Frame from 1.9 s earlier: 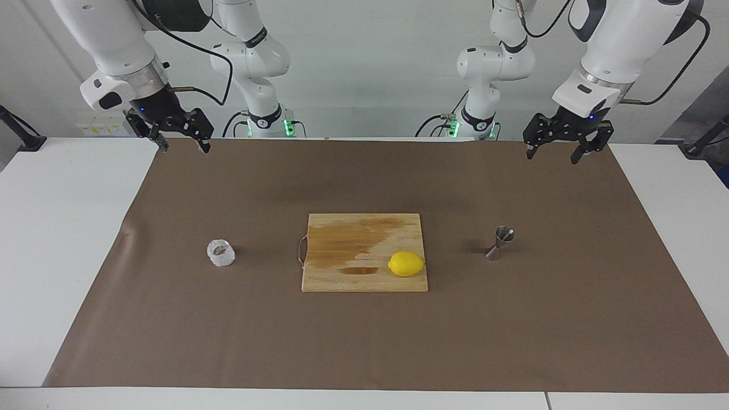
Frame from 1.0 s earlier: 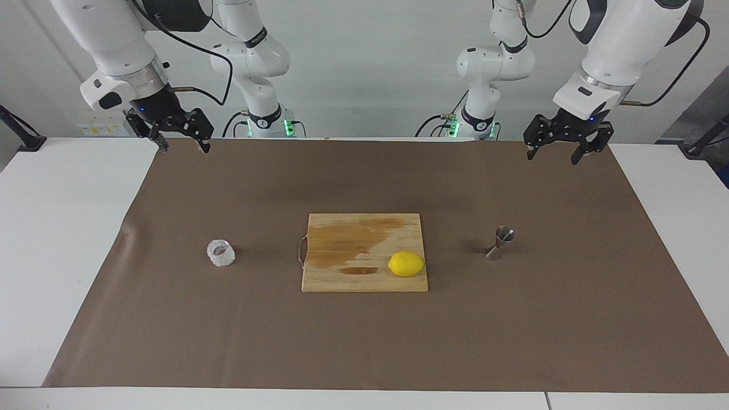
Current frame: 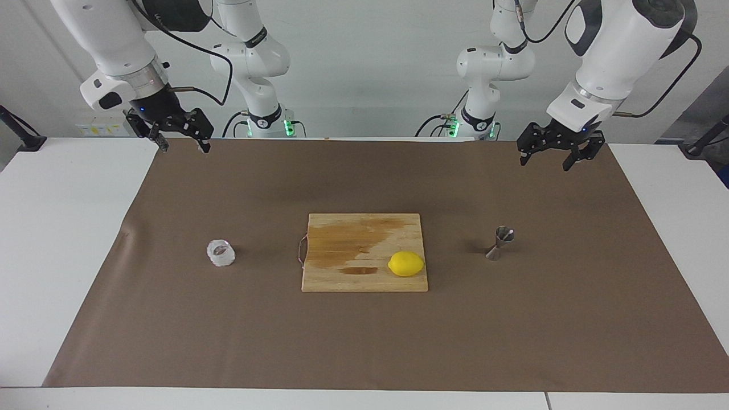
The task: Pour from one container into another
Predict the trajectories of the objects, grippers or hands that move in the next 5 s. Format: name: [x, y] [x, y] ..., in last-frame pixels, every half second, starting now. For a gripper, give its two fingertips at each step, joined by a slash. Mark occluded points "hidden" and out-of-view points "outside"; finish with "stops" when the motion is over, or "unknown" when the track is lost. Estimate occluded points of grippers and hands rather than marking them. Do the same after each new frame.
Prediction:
robot's left gripper: [529, 182]/[564, 183] [523, 209]/[542, 197] [523, 228]/[522, 205] [526, 236]/[516, 211] [522, 249]/[506, 222] [517, 250]/[500, 223] [513, 249]/[498, 223] [512, 249]/[496, 223] [509, 249]/[495, 226] [509, 249]/[495, 227] [504, 246]/[496, 233]

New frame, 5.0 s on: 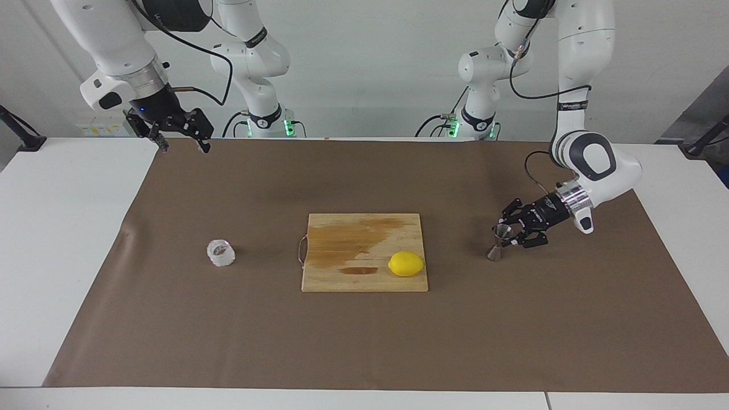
metal jigger: [499, 241] [489, 237] [455, 231] [401, 224] [369, 220] [353, 227] [342, 238] [344, 243] stops
robot's left gripper: [504, 246]/[496, 233] [495, 242]/[488, 229] [449, 237]/[442, 222] [396, 232]/[387, 217] [371, 227]/[360, 214] [350, 239]/[340, 225] [344, 249]/[334, 236] [344, 252]/[334, 239] stops

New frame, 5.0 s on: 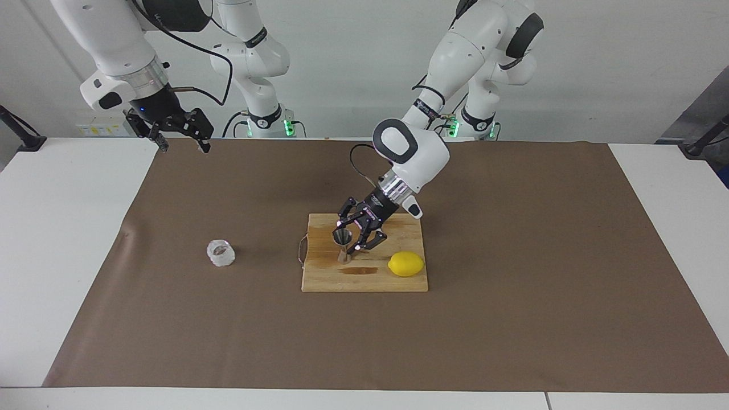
small clear glass cup: [221, 253] [221, 253] [221, 253] [221, 253] [221, 253] [221, 253] [221, 253] [221, 253] [224, 252] [242, 248] [279, 239]
robot's left gripper: [349, 256]/[335, 237] [353, 256]/[333, 231] [359, 245]/[336, 220] [383, 257]/[362, 227] [414, 257]/[406, 230] [461, 253]/[468, 232] [504, 229]/[529, 219] [539, 190]/[573, 187] [536, 163]/[574, 163] [542, 154]/[581, 154] [547, 152]/[587, 154]
robot's right gripper: [167, 148]/[206, 149] [166, 149]/[205, 148] [146, 165]/[184, 146] [158, 202]/[179, 174] [183, 246]/[196, 217] [208, 263]/[219, 235] [219, 265]/[227, 237] [223, 267]/[230, 242] [228, 265]/[232, 250] [244, 261]/[249, 245] [277, 255]/[283, 239]

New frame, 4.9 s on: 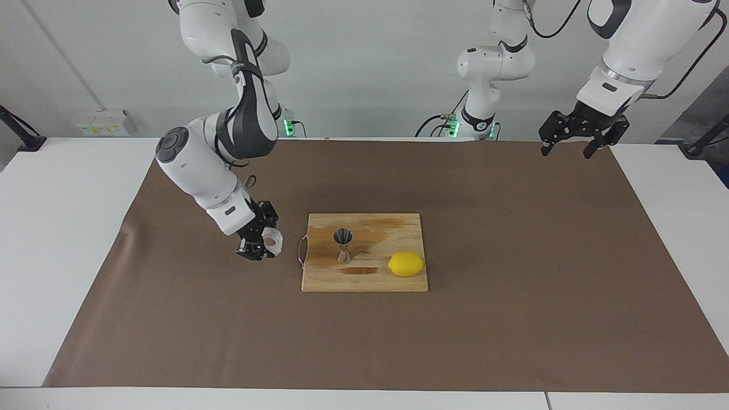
small clear glass cup: [270, 241] [308, 232] [316, 231] [317, 233] stops
robot's right gripper: [270, 256]/[276, 240] [305, 248]/[311, 232] [313, 246]/[317, 231] [314, 249]/[318, 235] [318, 248]/[321, 234] stops

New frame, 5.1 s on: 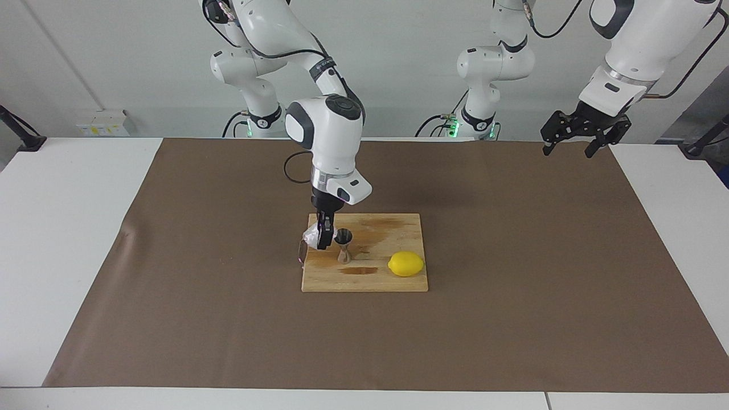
small clear glass cup: [320, 236] [321, 237] [323, 237] [323, 236] [313, 236] [288, 242] [258, 242] [230, 237] [235, 245] stops
robot's right gripper: [322, 249]/[321, 236] [323, 249]/[323, 236] [325, 250]/[326, 237] [324, 250]/[326, 236] [311, 251]/[316, 237] [278, 259]/[285, 243] [238, 250]/[245, 235] [234, 251]/[241, 237] [239, 258]/[245, 243] [237, 258]/[249, 231] [228, 237]/[248, 211]

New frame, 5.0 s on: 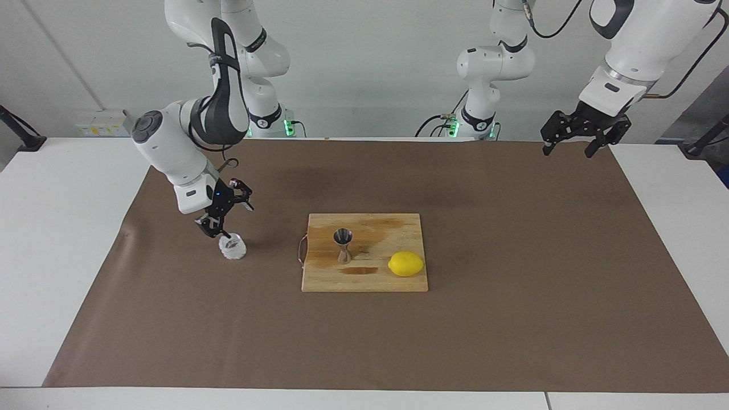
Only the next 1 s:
robot's right gripper: [229, 236]/[249, 211] [221, 223]/[251, 207] [203, 184]/[239, 181]

